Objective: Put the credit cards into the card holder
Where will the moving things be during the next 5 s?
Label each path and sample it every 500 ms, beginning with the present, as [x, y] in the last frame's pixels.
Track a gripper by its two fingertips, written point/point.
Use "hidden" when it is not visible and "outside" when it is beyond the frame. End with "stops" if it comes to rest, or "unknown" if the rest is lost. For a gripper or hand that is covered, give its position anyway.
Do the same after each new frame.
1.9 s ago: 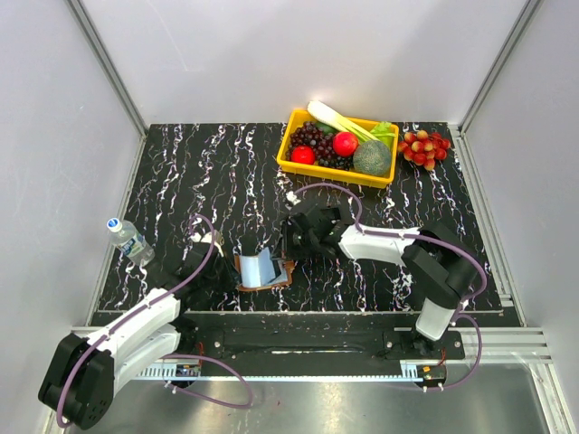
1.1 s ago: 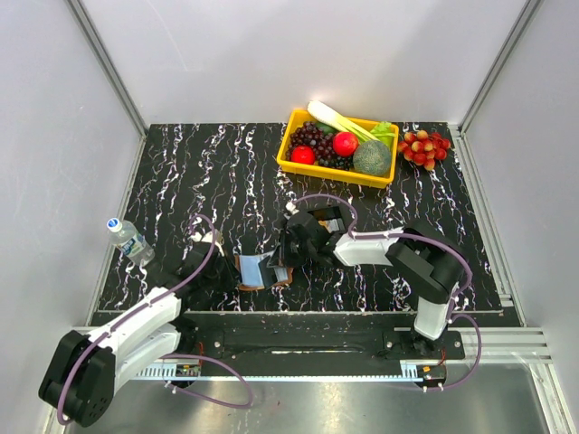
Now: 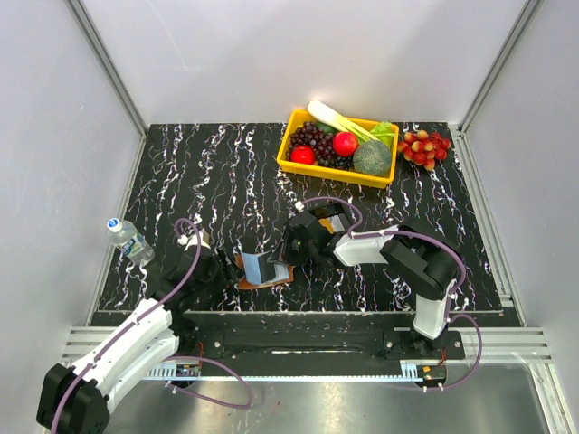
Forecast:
black credit card: [267, 267] [267, 266] [268, 266] [266, 263] [265, 264] [262, 264] [259, 266] [258, 267] [252, 267] [249, 268] [248, 269]
right gripper: [268, 259]/[271, 263] [268, 259]/[272, 262] [269, 258]/[272, 261] [267, 254]/[271, 258] [265, 255]/[268, 259] [262, 257]/[265, 260] [261, 260]/[265, 264] [263, 266]/[268, 269] [257, 268]/[262, 272] [254, 269]/[259, 273] [252, 270]/[257, 274]

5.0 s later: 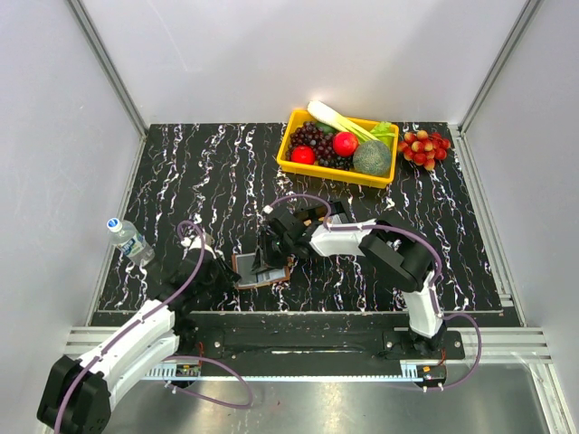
right gripper: [252, 270]/[257, 274] [271, 226]/[283, 232] [309, 225]/[320, 228] [306, 225]/[316, 227] [303, 226]/[313, 228] [302, 227]/[312, 229] [306, 222]/[316, 223] stops

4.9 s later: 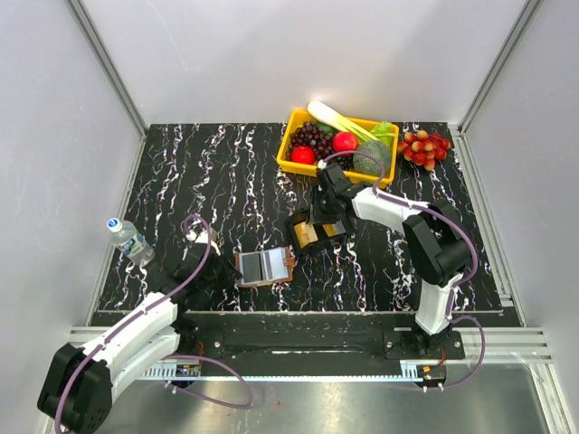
right gripper: [308, 222]/[318, 224] [304, 224]/[314, 226] [303, 226]/[313, 228] [298, 230]/[308, 232] [292, 234]/[303, 234] [285, 241]/[298, 239] stops

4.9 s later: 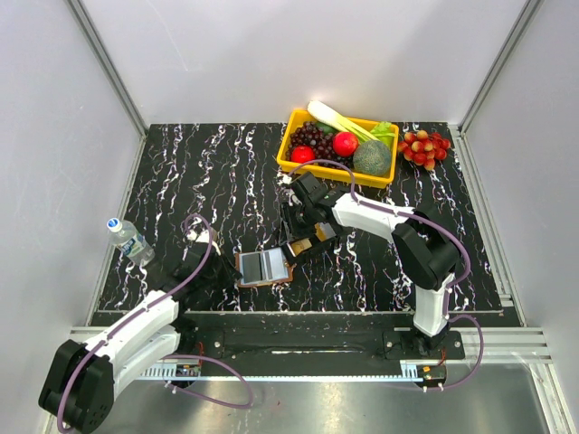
right gripper: [283, 243]/[296, 241] [283, 243]/[296, 241] [284, 244]/[296, 241] [284, 245]/[296, 242] [284, 245]/[296, 242] [285, 244]/[297, 241] [288, 241]/[299, 239] [299, 229]/[309, 228] [303, 229]/[313, 226] [299, 228]/[311, 227] [291, 228]/[305, 230]

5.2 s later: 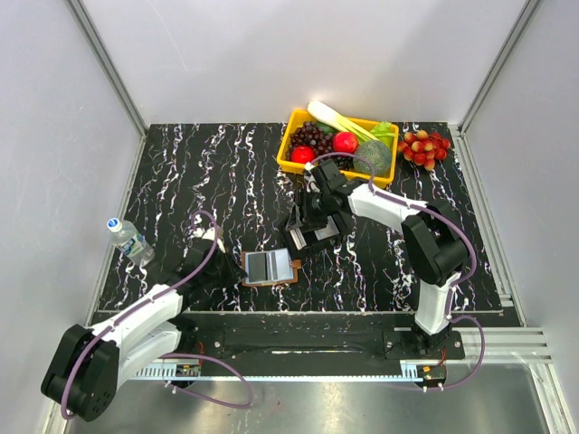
right gripper: [288, 229]/[303, 231] [287, 232]/[302, 234] [288, 234]/[302, 236] [289, 233]/[302, 235] [288, 229]/[302, 231] [288, 230]/[302, 231] [290, 234]/[302, 233] [293, 238]/[302, 236] [294, 240]/[302, 237] [296, 237]/[304, 235] [302, 231]/[308, 229]

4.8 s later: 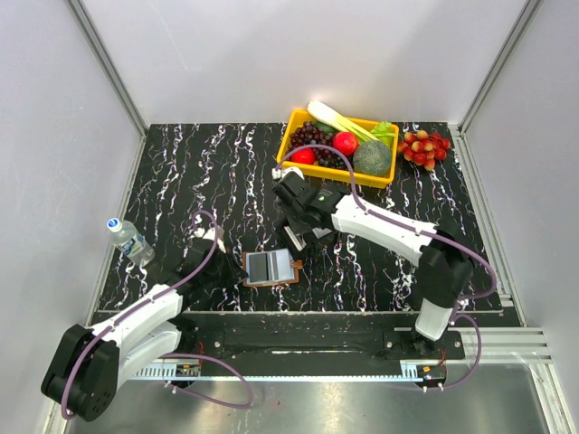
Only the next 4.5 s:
black credit card: [307, 236] [308, 244] [323, 275] [326, 282] [326, 282] [322, 286] [313, 295] [309, 298] stops
right gripper: [299, 232]/[306, 230] [306, 229]/[312, 228] [317, 242]/[327, 240] [320, 257]/[333, 255] [313, 266]/[330, 265] [309, 279]/[327, 276] [308, 295]/[326, 289] [306, 303]/[324, 296] [304, 308]/[320, 300] [303, 310]/[318, 303]

